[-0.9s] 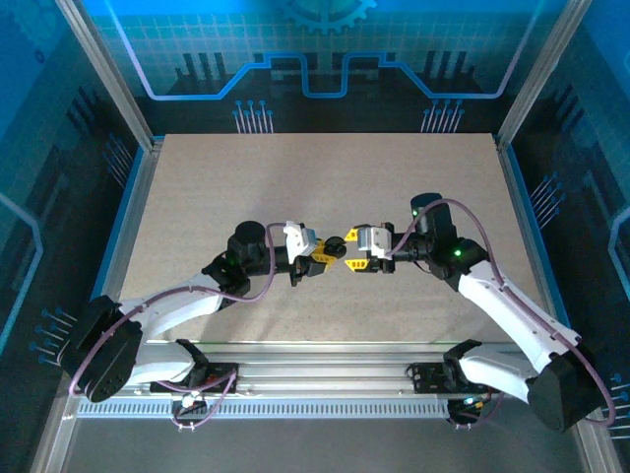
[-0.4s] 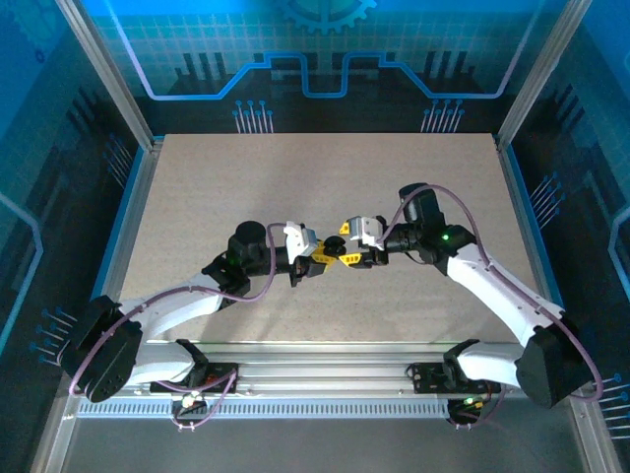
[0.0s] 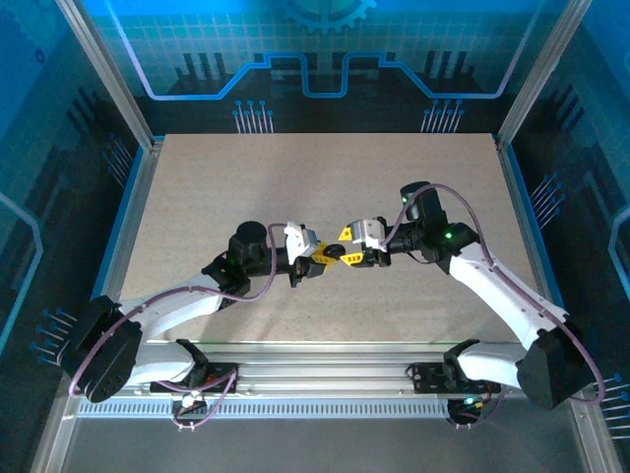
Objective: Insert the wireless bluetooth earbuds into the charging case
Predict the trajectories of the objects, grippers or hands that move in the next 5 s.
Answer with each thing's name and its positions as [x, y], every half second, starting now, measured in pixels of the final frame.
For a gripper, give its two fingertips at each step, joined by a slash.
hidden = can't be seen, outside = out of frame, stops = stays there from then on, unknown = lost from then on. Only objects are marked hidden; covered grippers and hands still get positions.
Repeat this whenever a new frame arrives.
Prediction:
black earbud charging case: [335, 251] [335, 250] [335, 249] [335, 250] [351, 248] [361, 244] [369, 240] [376, 236] stops
robot's left gripper: [332, 254]/[333, 259] [332, 252]/[334, 257] [332, 251]/[333, 257] [330, 246]/[334, 262] [317, 228]/[332, 256] [305, 225]/[326, 248] [305, 227]/[326, 249] [300, 226]/[323, 244] [272, 212]/[301, 223] [204, 198]/[242, 197] [195, 226]/[229, 223]
robot's right gripper: [342, 257]/[341, 241] [347, 260]/[346, 241] [341, 255]/[339, 243] [341, 250]/[341, 246] [357, 247]/[358, 243] [365, 248]/[366, 245] [373, 247]/[375, 244] [377, 237]/[383, 232] [381, 234]/[391, 227] [406, 218]/[436, 207] [420, 234]/[453, 230]

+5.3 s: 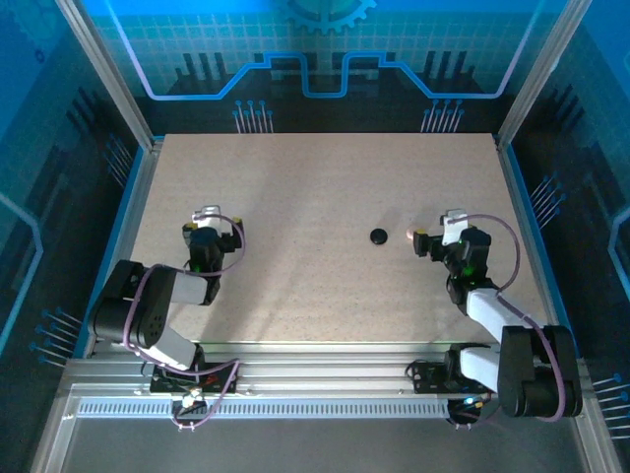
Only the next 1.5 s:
robot's right gripper: [421, 230]/[455, 226] [394, 231]/[426, 220] [393, 228]/[425, 216] [403, 222]/[435, 214]

